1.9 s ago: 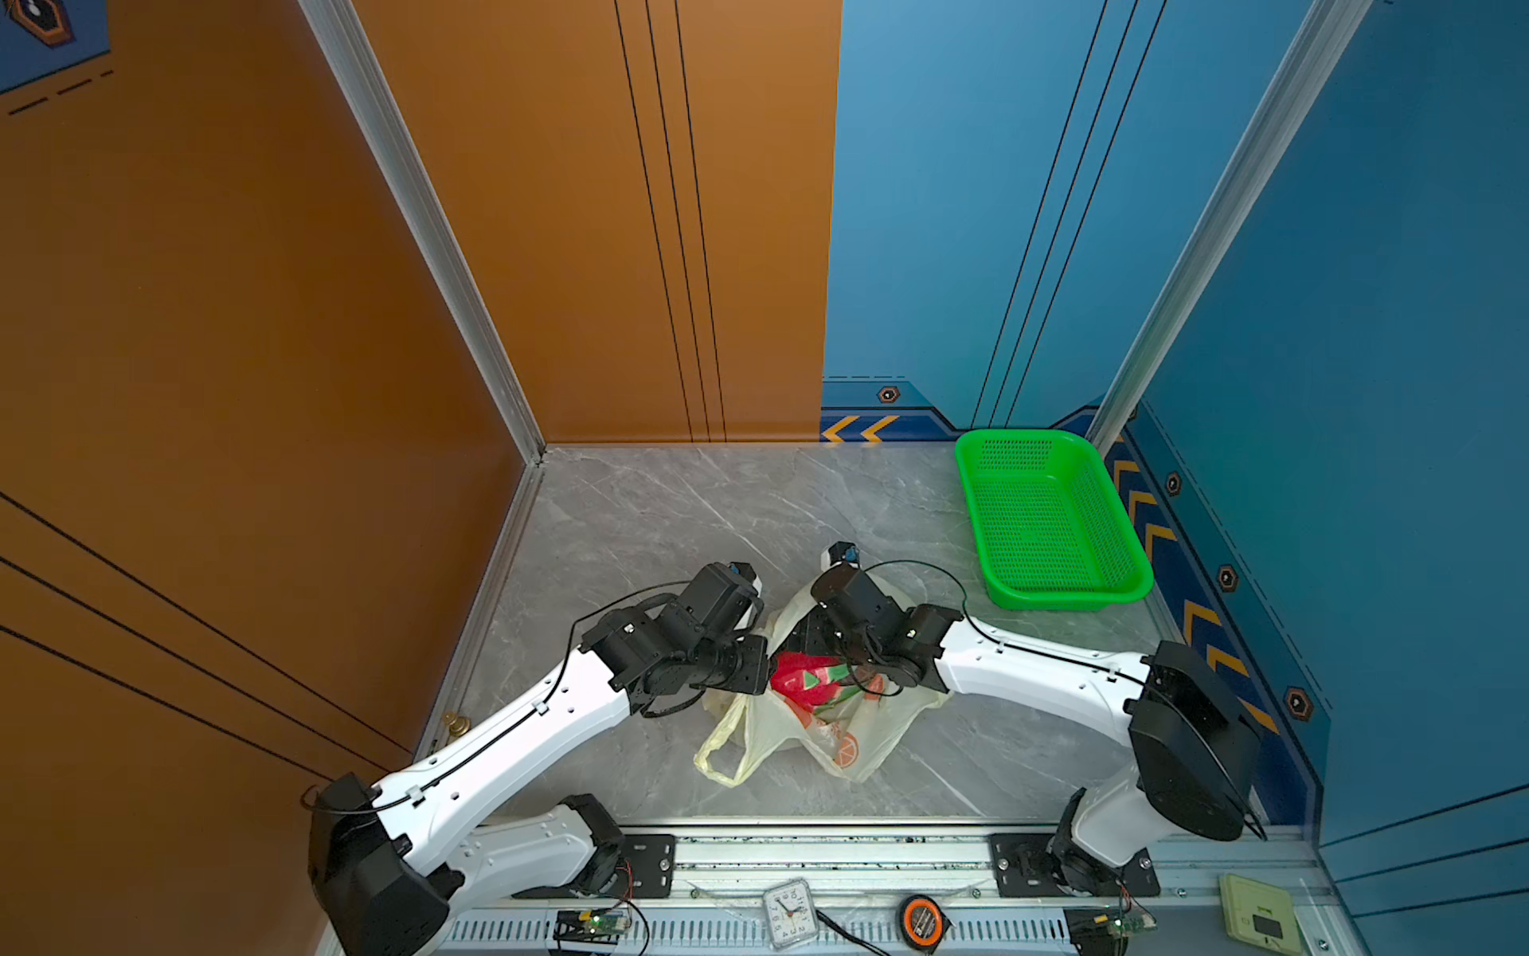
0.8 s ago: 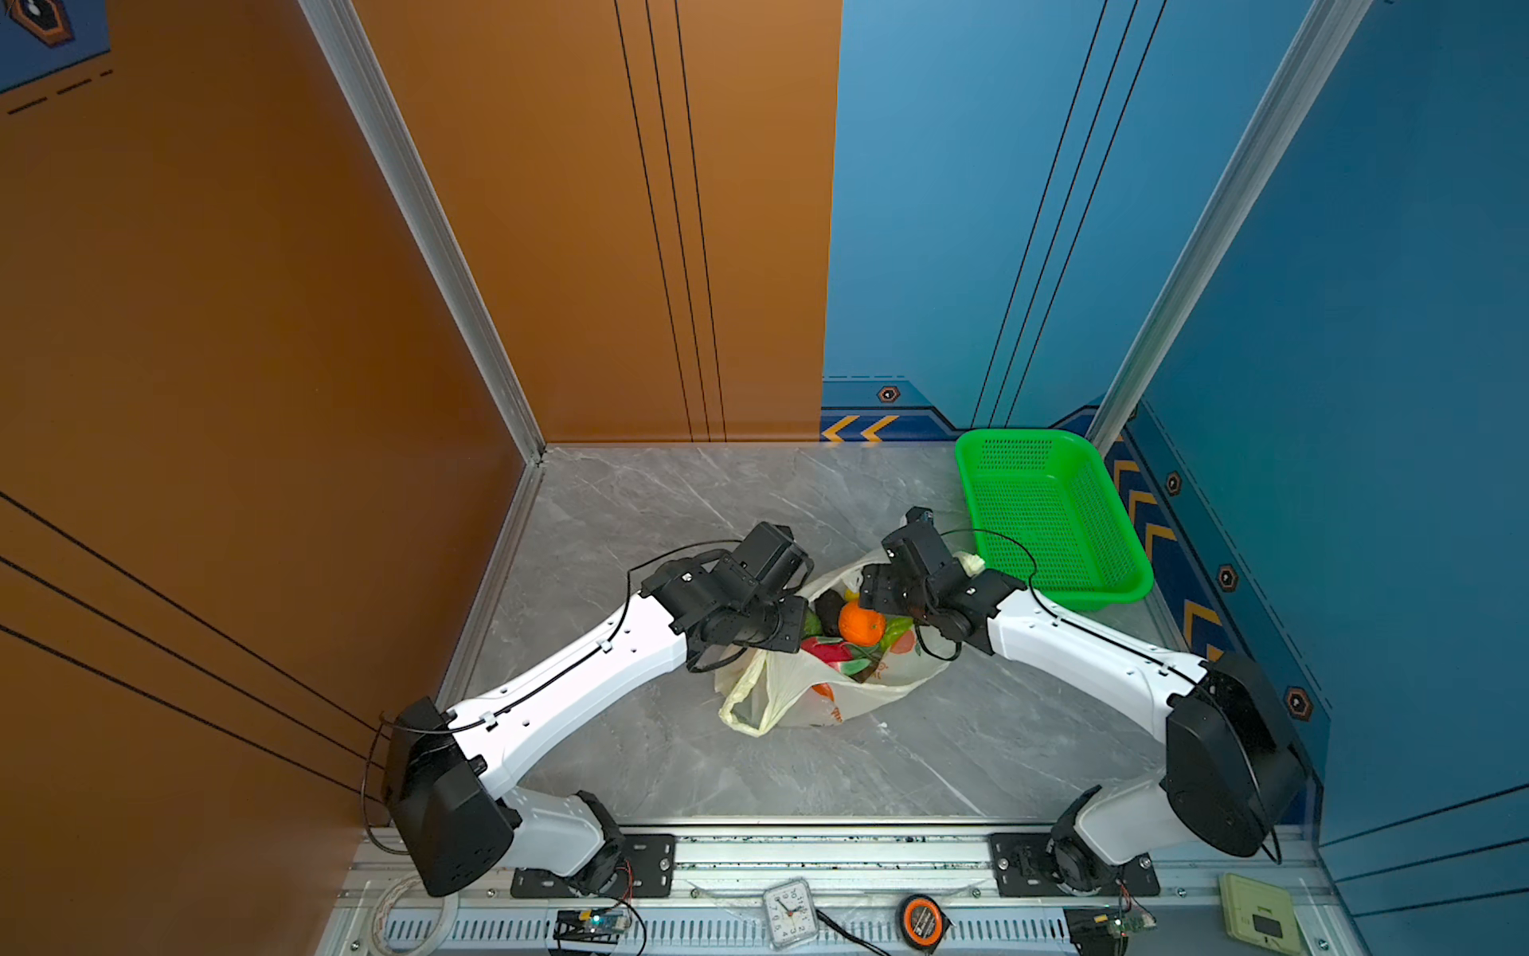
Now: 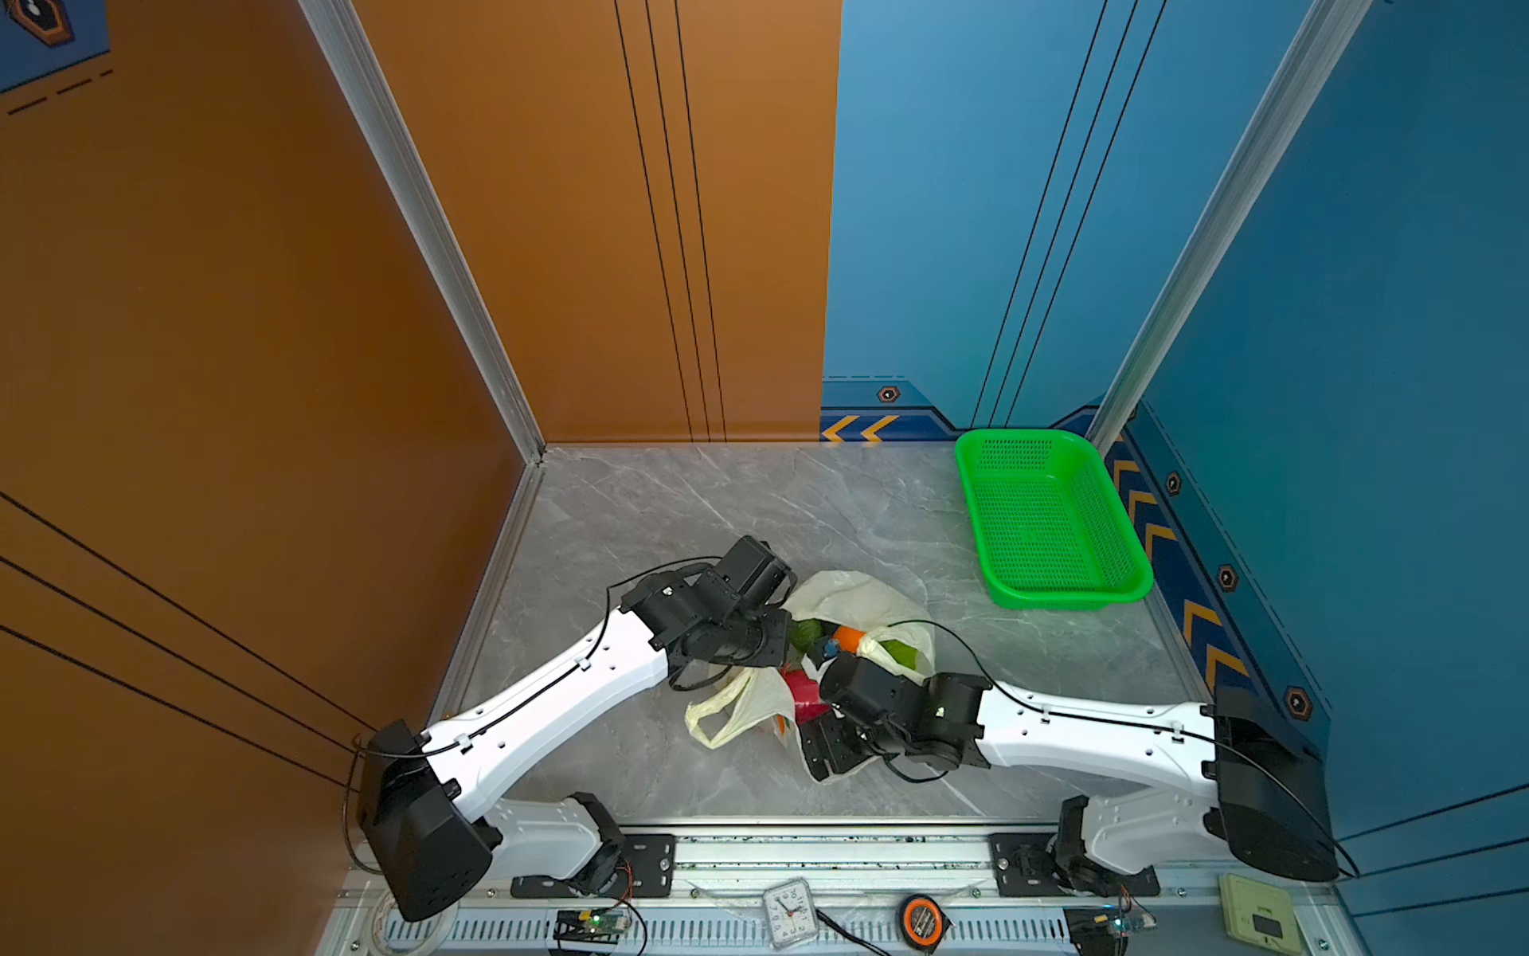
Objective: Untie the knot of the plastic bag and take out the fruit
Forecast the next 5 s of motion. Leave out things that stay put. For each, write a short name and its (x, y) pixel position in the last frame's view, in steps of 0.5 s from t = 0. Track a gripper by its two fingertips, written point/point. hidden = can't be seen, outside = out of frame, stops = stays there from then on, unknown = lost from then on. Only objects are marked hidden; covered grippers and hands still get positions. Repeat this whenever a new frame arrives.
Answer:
red dragon fruit: (812, 691) (806, 688) (805, 685) (813, 681) (821, 679) (819, 679) (819, 680) (816, 683) (820, 681) (826, 672) (834, 651)
robot's left gripper: (775, 645)/(775, 645) (759, 678)/(760, 678) (757, 699)/(757, 699) (772, 686)/(773, 686) stops
robot's right gripper: (792, 751)/(841, 725) (783, 741)/(838, 716) (796, 681)/(856, 688) (810, 648)/(864, 680) (812, 625)/(864, 658) (817, 642)/(863, 688) (817, 638)/(849, 695) (803, 646)/(821, 691) (815, 645)/(836, 690) (828, 624)/(857, 665) (838, 604)/(867, 644)

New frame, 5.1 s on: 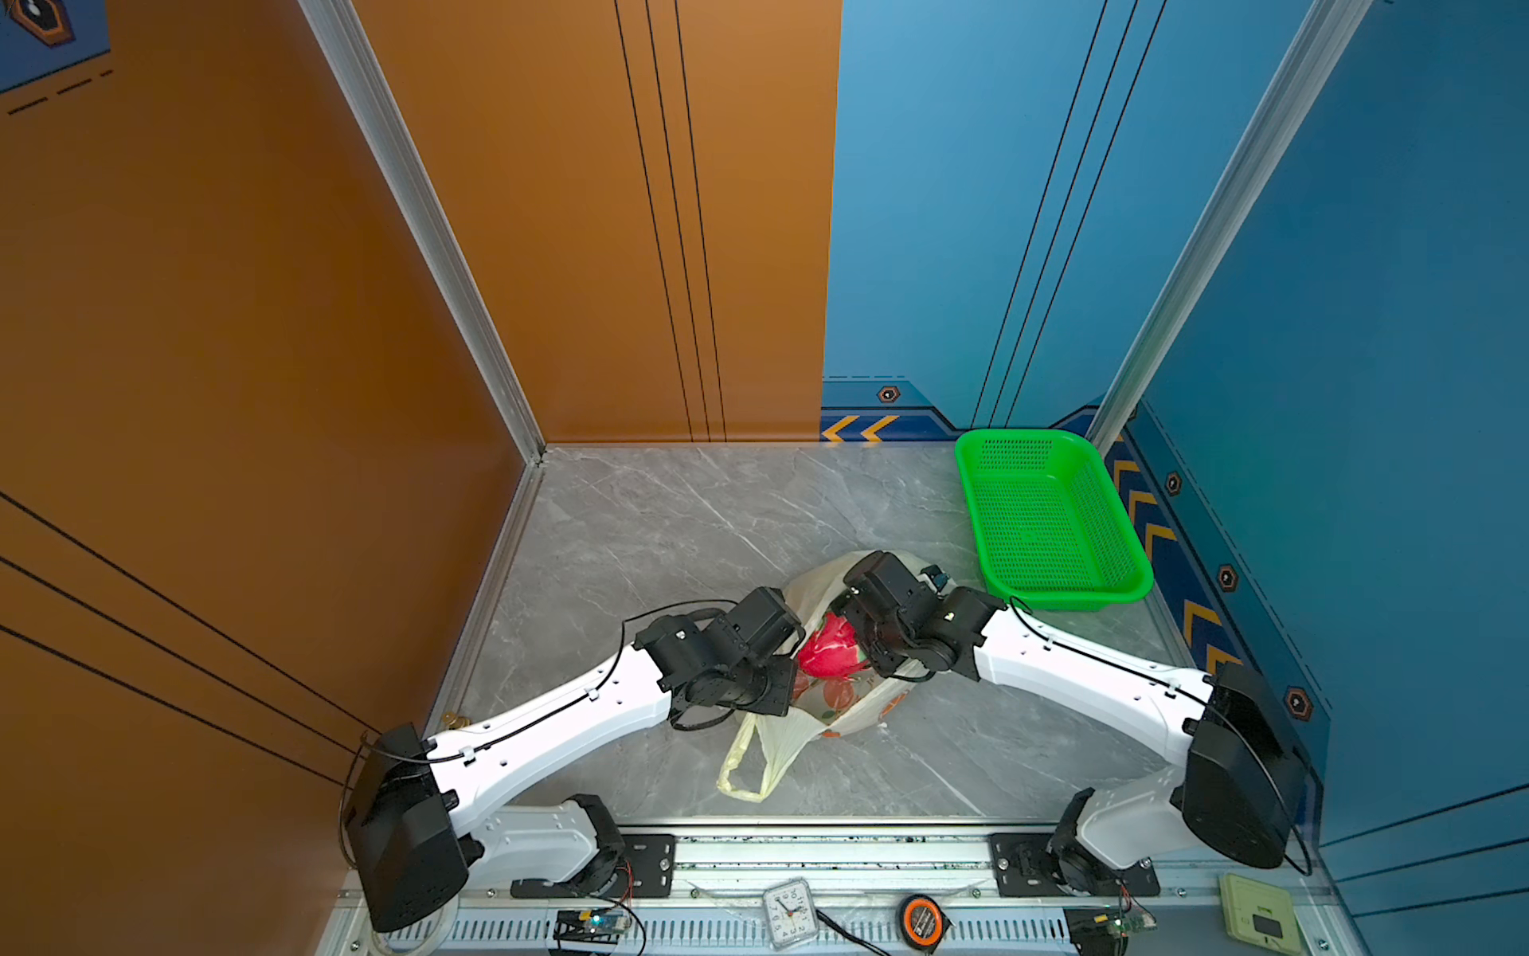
translucent plastic bag: (834, 667) (831, 659) (831, 655) (834, 655) (827, 641) (844, 652) (857, 649) (866, 651) stops
red dragon fruit: (836, 648) (841, 654) (850, 653) (857, 639) (840, 680) (854, 623) (959, 541) (1013, 500) (1016, 500) stops
robot's left gripper: (781, 693)/(781, 693) (780, 689)/(780, 689) (789, 665)/(789, 665) (792, 665)/(792, 665) (786, 642)/(786, 642) (787, 639)/(788, 639) (787, 645)/(787, 645) (798, 657)/(798, 657) stops
robot's right gripper: (837, 604)/(866, 645) (835, 600)/(864, 641) (841, 607)/(877, 643) (843, 590)/(881, 626) (816, 628)/(861, 656) (826, 574)/(867, 606) (964, 479)/(991, 523) (1018, 461)/(1037, 501) (1015, 475)/(1033, 511) (1026, 456)/(1050, 504) (1012, 461)/(1053, 505)

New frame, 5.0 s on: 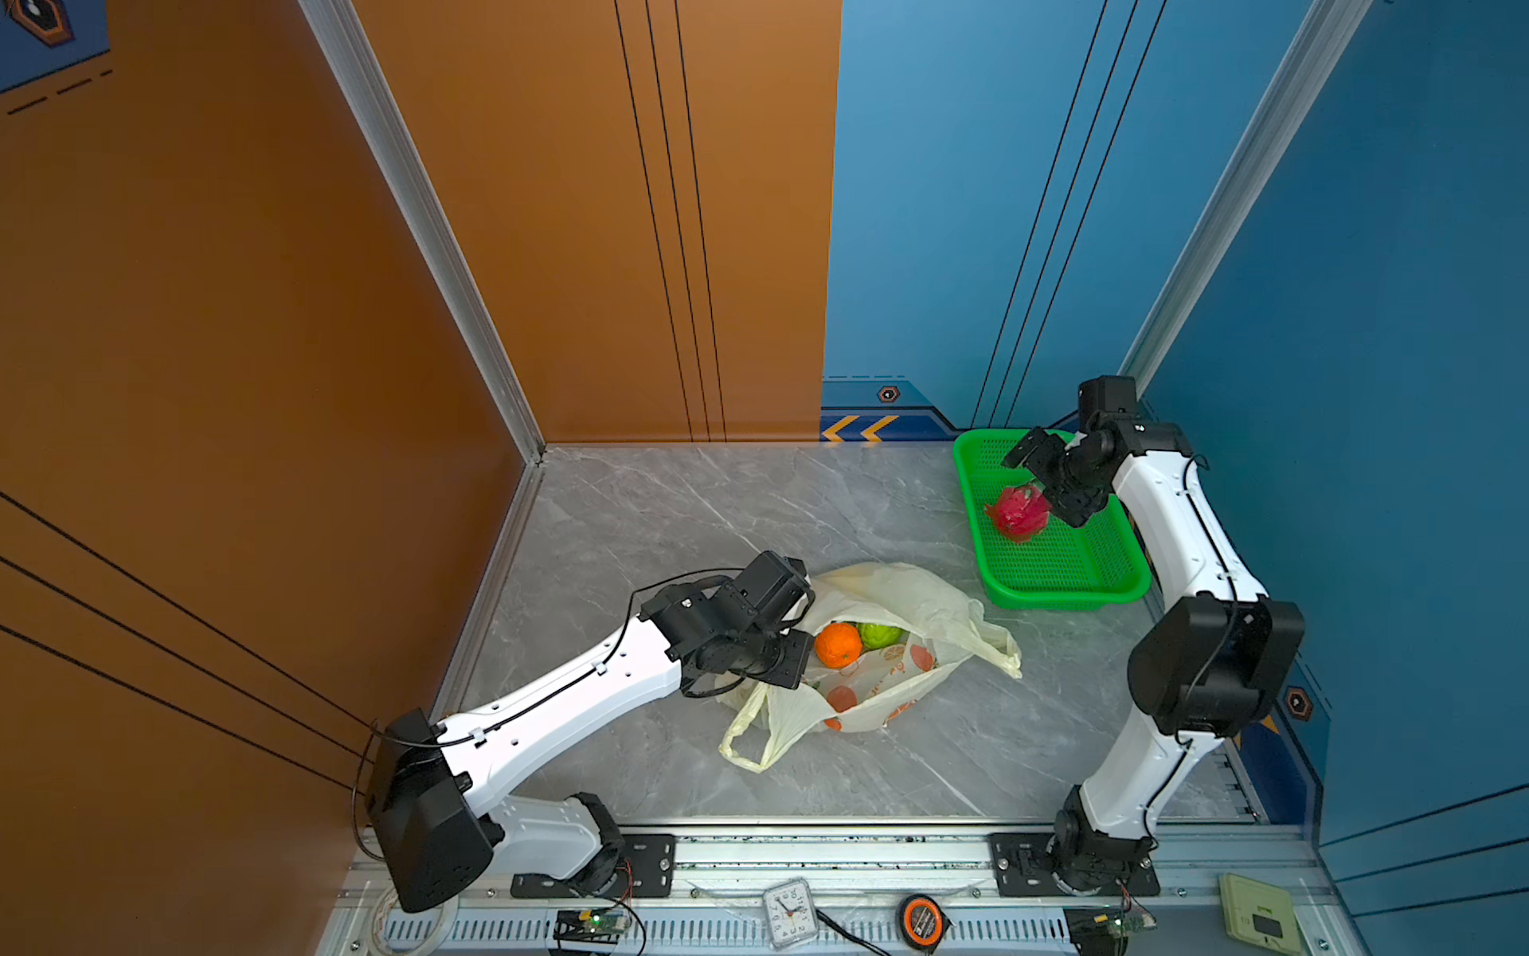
translucent plastic bag: (870, 655) (867, 655) (846, 657) (835, 654) stops
robot's left gripper: (798, 664)/(798, 664) (794, 663)/(794, 663) (790, 650)/(790, 650) (777, 637)/(777, 637) (782, 644)/(783, 644) (784, 670)/(784, 670) (782, 663)/(783, 663) stops
robot's right gripper: (1006, 464)/(1049, 507) (870, 556)/(926, 566) (833, 665)/(889, 650) (832, 721)/(882, 691) (798, 691)/(850, 670) (802, 598)/(860, 600) (799, 622)/(855, 629) (809, 643)/(859, 652) (820, 642)/(855, 649) stops

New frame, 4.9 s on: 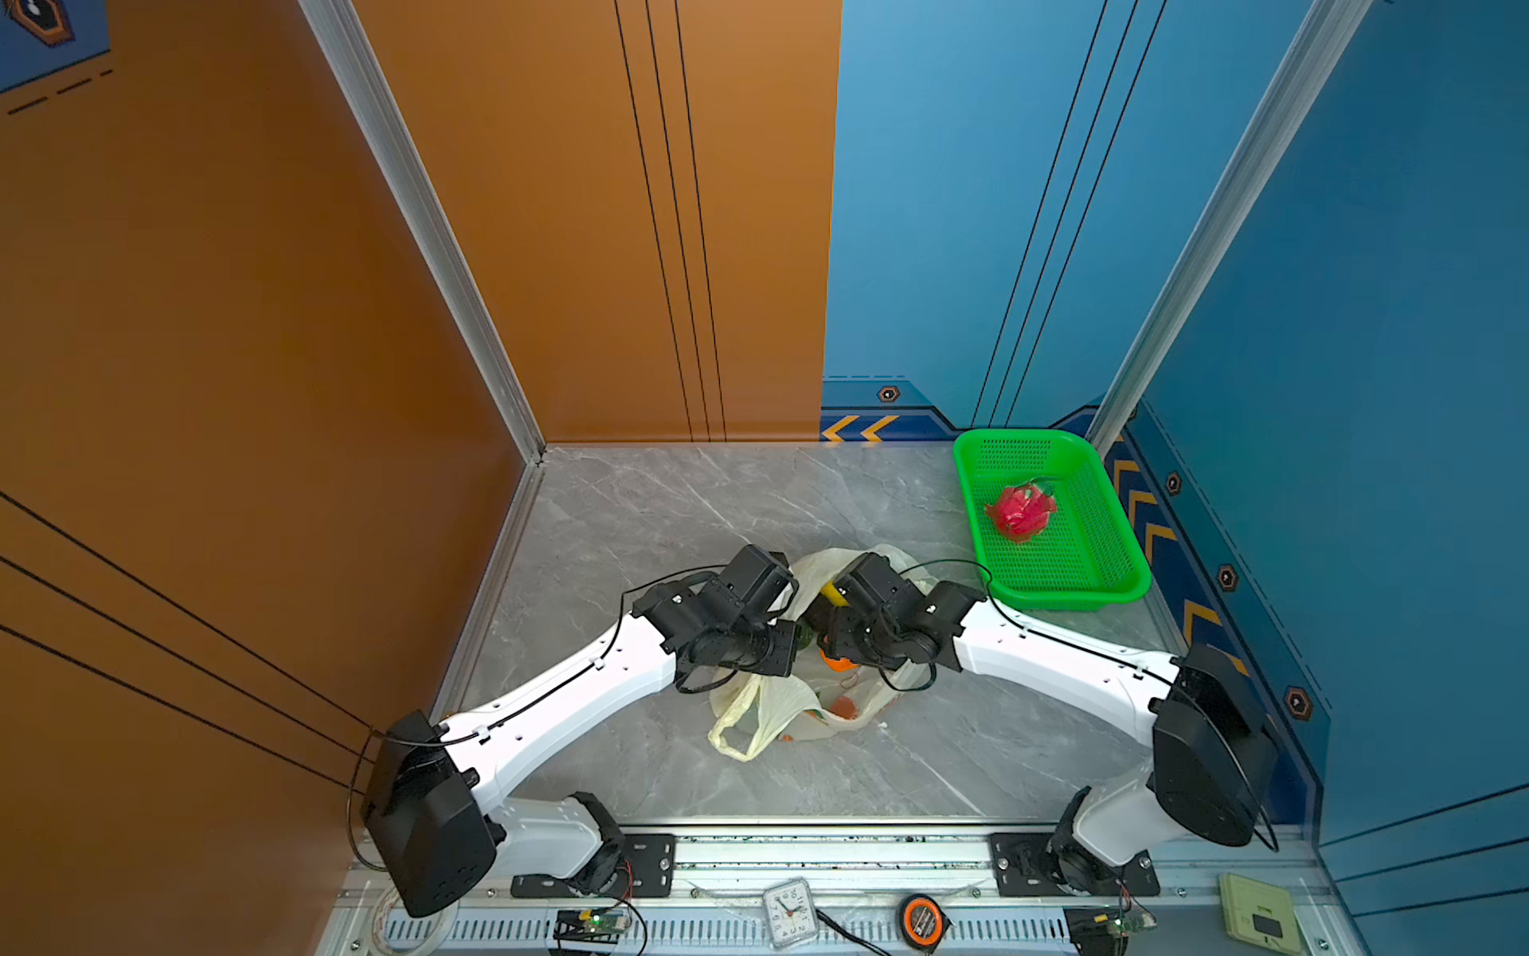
orange: (841, 652) (834, 664) (827, 676) (838, 618) (922, 558) (1042, 525) (1044, 552) (1032, 566) hidden hidden hidden
robot's right gripper: (824, 642)/(860, 650) (821, 635)/(856, 643) (804, 669)/(841, 673) (806, 636)/(843, 642) (896, 505)/(928, 523) (1039, 509)/(1065, 537) (1028, 544)/(1054, 568) (1015, 535)/(1056, 566) (981, 498)/(1030, 524) (851, 538)/(905, 547) (820, 622)/(873, 621)

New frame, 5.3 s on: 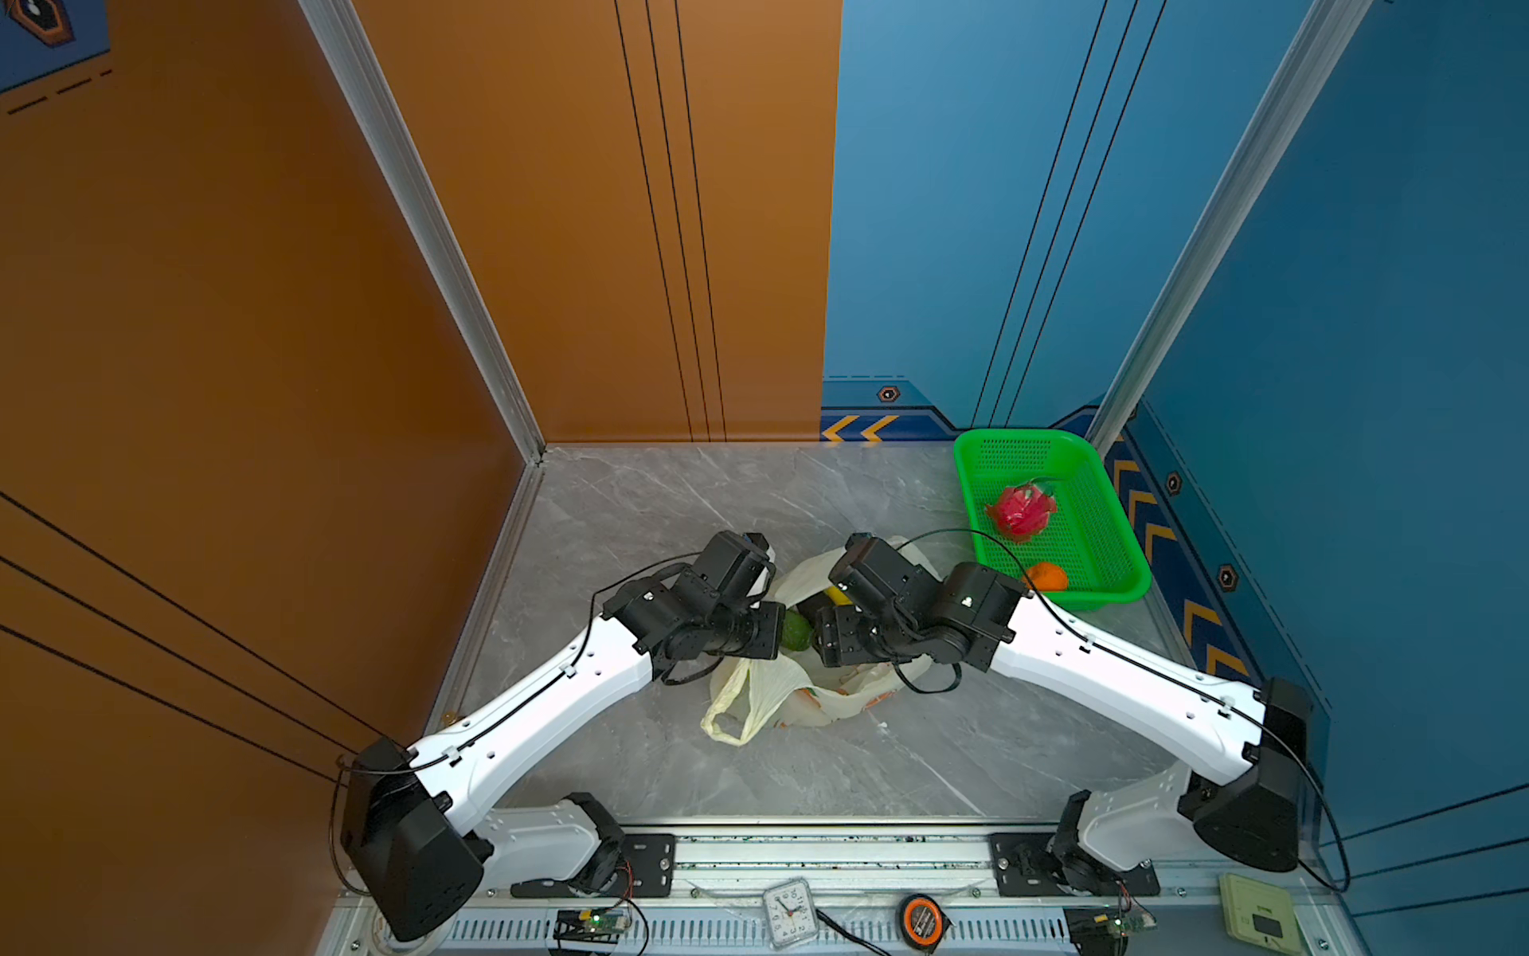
robot's left gripper: (777, 633)/(777, 633) (774, 629)/(774, 629) (777, 632)/(778, 632) (784, 638)/(784, 638) (784, 640)/(784, 640) (784, 641)/(784, 641) (782, 653)/(782, 653) (786, 659)/(786, 659) (789, 662)/(789, 662) (788, 661)/(788, 661) (781, 653)/(781, 653)
robot's right gripper: (816, 642)/(866, 638) (811, 702)/(859, 686) (814, 697)/(863, 686) (804, 642)/(851, 647) (800, 629)/(842, 645) (796, 630)/(837, 648) (810, 622)/(857, 643) (793, 597)/(838, 621) (797, 599)/(831, 617) (805, 602)/(833, 617) (811, 606)/(842, 619)

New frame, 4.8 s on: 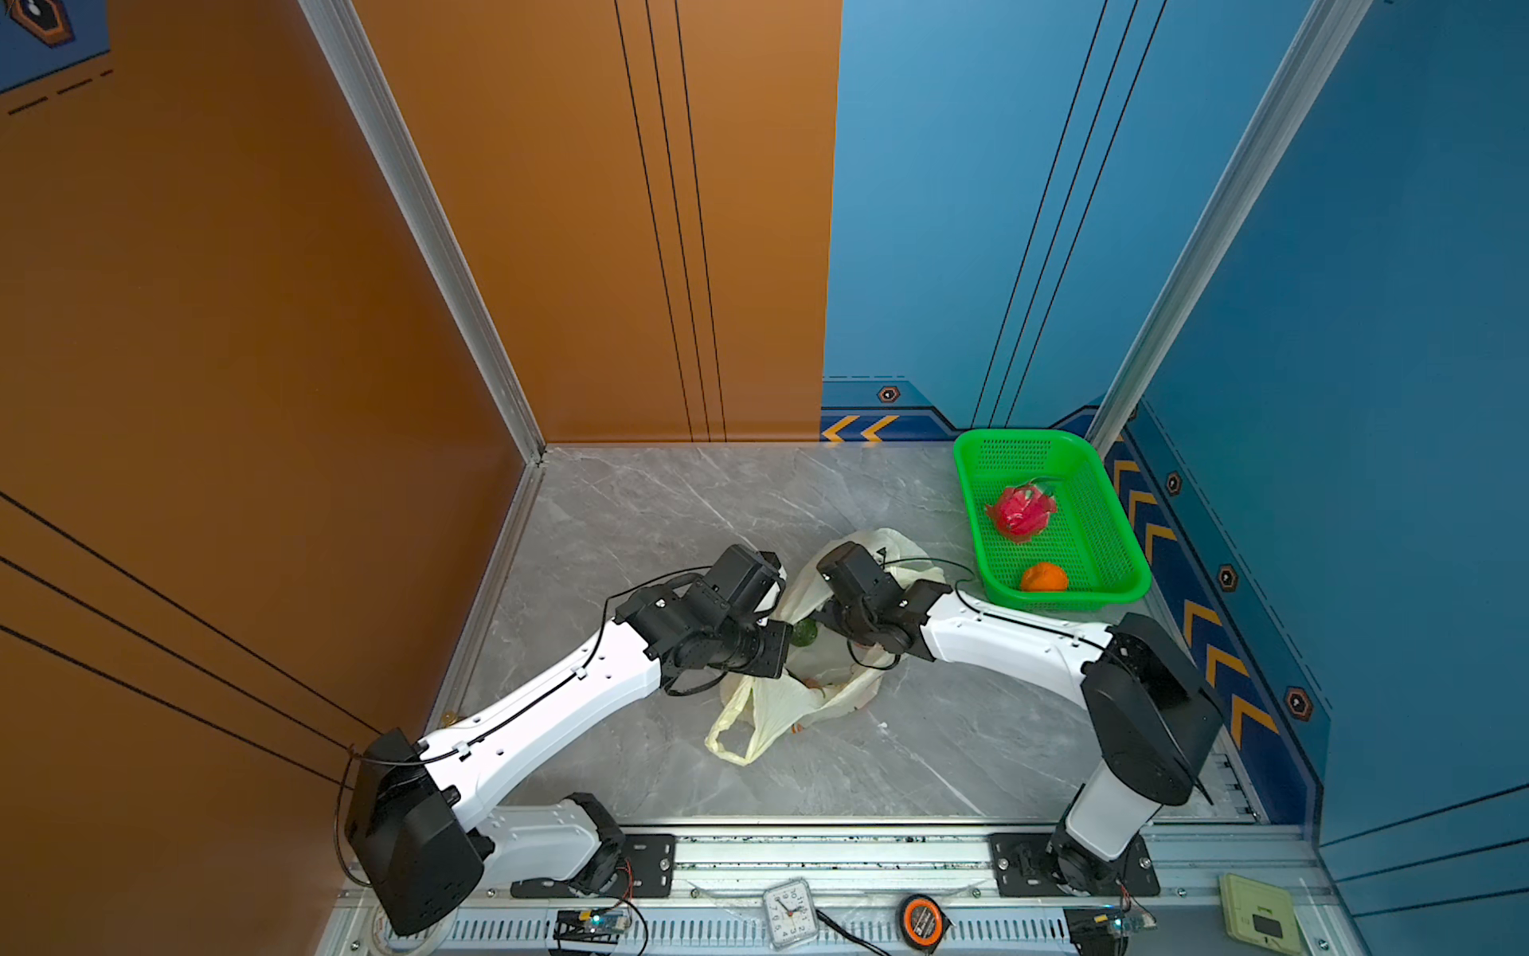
black avocado: hidden (839, 636) (822, 643) (809, 667) (831, 590) (961, 512) (1036, 500) (1048, 527) (1048, 540) (1051, 547) hidden
robot's right gripper: (809, 599)/(838, 614) (815, 629)/(848, 639) (816, 645)/(851, 652) (794, 693)/(830, 694) (831, 607)/(866, 616) (964, 493)/(992, 515) (1036, 501)/(1061, 524) (1036, 529)/(1062, 550) (1029, 530)/(1068, 560) (1005, 504)/(1050, 533) (899, 545)/(949, 560)

